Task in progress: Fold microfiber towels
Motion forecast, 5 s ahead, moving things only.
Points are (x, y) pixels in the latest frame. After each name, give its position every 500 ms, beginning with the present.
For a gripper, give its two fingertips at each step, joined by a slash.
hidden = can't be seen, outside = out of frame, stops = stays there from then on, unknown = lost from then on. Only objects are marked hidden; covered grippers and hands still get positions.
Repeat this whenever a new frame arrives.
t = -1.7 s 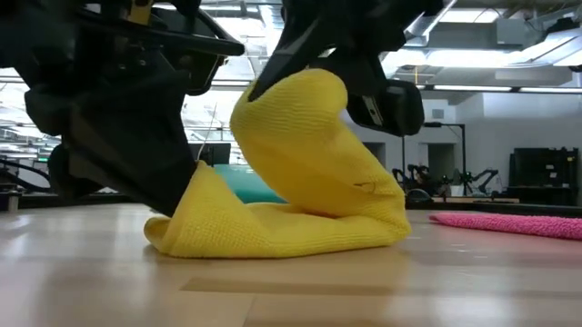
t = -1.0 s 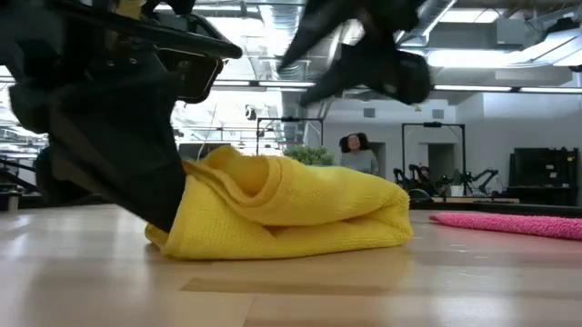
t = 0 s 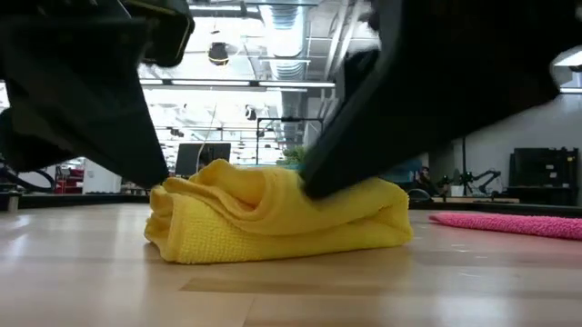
yellow microfiber towel: (275, 213) (277, 215) (266, 198) (256, 201) (252, 209) (251, 208) (253, 213) (255, 210) (255, 195) (258, 179) (267, 162)
robot's left gripper: (159, 185)/(159, 185) (166, 212)/(166, 212) (171, 217)/(171, 217) (156, 218)/(156, 218) (189, 28)/(189, 28) (275, 76)/(275, 76) (213, 190)/(213, 190) (196, 238)/(196, 238) (227, 170)/(227, 170) (206, 34)/(206, 34) (201, 41)/(201, 41)
robot's right gripper: (311, 192)/(301, 184) (301, 231)/(296, 212) (242, 129)/(243, 130) (224, 176)/(228, 177) (223, 121)/(241, 137) (315, 134)/(337, 146) (302, 179)/(333, 186) (327, 234)/(354, 241) (331, 228)/(332, 228) (293, 106)/(294, 107) (306, 105)/(307, 106)

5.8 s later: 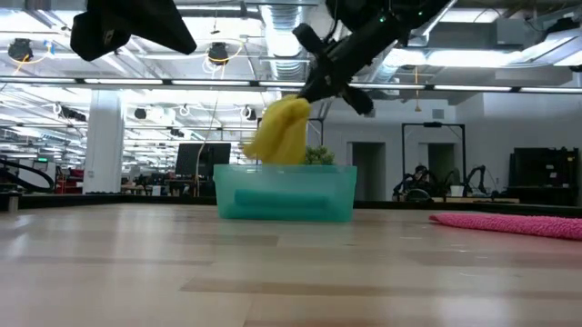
yellow microfiber towel: (280, 134) (246, 121) (265, 144) (285, 168) (293, 178) stops
pink microfiber towel: (526, 225) (526, 225) (526, 225) (526, 225) (526, 225) (526, 225) (526, 225) (526, 225) (513, 224) (473, 211) (449, 197)
robot's left gripper: (194, 51)/(194, 51) (192, 53)/(192, 53) (191, 54)/(191, 54) (192, 54)/(192, 54) (191, 54)/(191, 54) (188, 56)/(188, 56) (188, 57)/(192, 51) (232, 34)/(245, 6) (265, 51)/(280, 19) (306, 105)/(326, 72) (312, 119)/(333, 94)
robot's right gripper: (298, 103)/(298, 104) (272, 87)/(272, 88) (320, 160)/(321, 160) (322, 152)/(334, 159) (295, 140)/(303, 146) (306, 174)/(313, 176) (372, 108)/(377, 111) (507, 177)/(508, 178) (474, 227)/(475, 224) (395, 148)/(396, 151) (391, 117)/(391, 119)

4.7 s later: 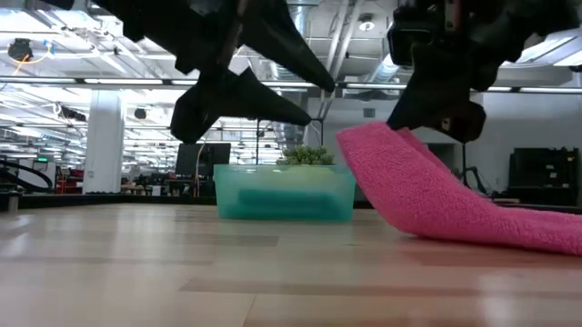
pink microfiber towel: (450, 203) (447, 193) (447, 190) (447, 186) (447, 182) (447, 194) (447, 206) (443, 210) (439, 213) (435, 216) (433, 190)
robot's left gripper: (312, 118)/(334, 88) (320, 109)/(340, 85) (321, 113)/(340, 90) (347, 86)/(364, 53) (349, 88)/(364, 58) (356, 85)/(357, 85) (335, 98)/(335, 98) (319, 109)/(319, 109) (306, 120)/(306, 120) (298, 132)/(298, 132) (296, 134)/(296, 134)
robot's right gripper: (388, 129)/(388, 130) (389, 110)/(389, 112) (395, 91)/(395, 93) (395, 80)/(395, 83) (393, 78)/(393, 80) (392, 72)/(391, 76) (443, 176)/(442, 180) (432, 192)/(428, 191) (442, 203)/(434, 202) (444, 225)/(437, 222) (422, 184)/(422, 184)

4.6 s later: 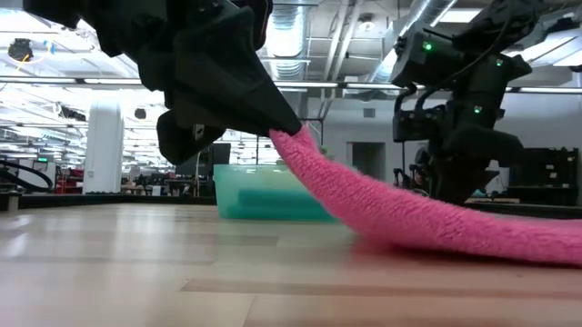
pink microfiber towel: (435, 217) (433, 184) (427, 127) (363, 123) (327, 103) (340, 104) (306, 154) (297, 205) (302, 215) (305, 218) (307, 226)
robot's left gripper: (297, 133)/(297, 133) (294, 126)/(294, 126) outside outside (211, 3)/(211, 3) outside outside (140, 103)/(140, 103) (167, 126)/(167, 126) (174, 129)/(174, 129) (183, 128)/(185, 121)
robot's right gripper: (443, 226)/(437, 223) (415, 155)/(415, 155) outside outside outside outside outside (541, 103)/(540, 104) (501, 128)/(501, 128) (494, 152)/(493, 152) (502, 161)/(501, 160)

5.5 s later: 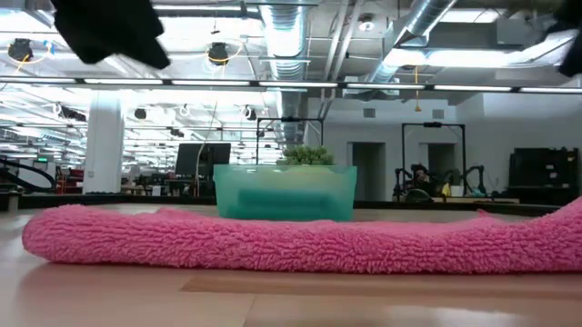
pink microfiber towel: (314, 242) (314, 243) (314, 244) (314, 244) (314, 244) (311, 246) (318, 253) (320, 246) (321, 246) (326, 249) (336, 243)
robot's left gripper: (172, 68)/(166, 41) (180, 110)/(179, 98) (154, 75)/(146, 60) (111, 155)/(15, 140) (86, 207)/outside (81, 270)/outside (33, 260)/outside (85, 163)/(85, 163) (122, 166)/outside (138, 275)/outside (117, 299)/(113, 301)
robot's right gripper: (572, 56)/(551, 72) outside outside outside outside outside outside outside outside outside outside

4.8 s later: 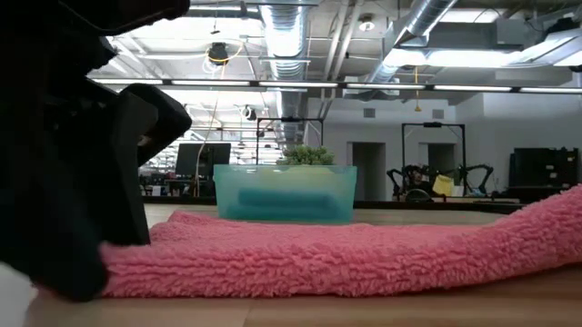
pink microfiber towel: (332, 253) (341, 227) (361, 213) (376, 204) (373, 218) (373, 223) (372, 223) (371, 223) (368, 223) (375, 221) (387, 217)
robot's left gripper: (137, 292)/(91, 316) (89, 260)/(89, 260) (177, 157)/(177, 157) (213, 173)/(213, 173) (212, 187)/(212, 187) (208, 210)/(208, 210) (216, 183)/(215, 187) (263, 122)/(271, 115) (252, 168)/(252, 168) (225, 206)/(225, 206) (205, 229)/(205, 229)
robot's right gripper: outside outside outside outside (559, 206)/(556, 205) (539, 217)/(535, 215) (525, 213)/(514, 206) (491, 157)/(486, 155) (469, 237)/(469, 235) (462, 232)/(463, 230) (468, 160)/(469, 159)

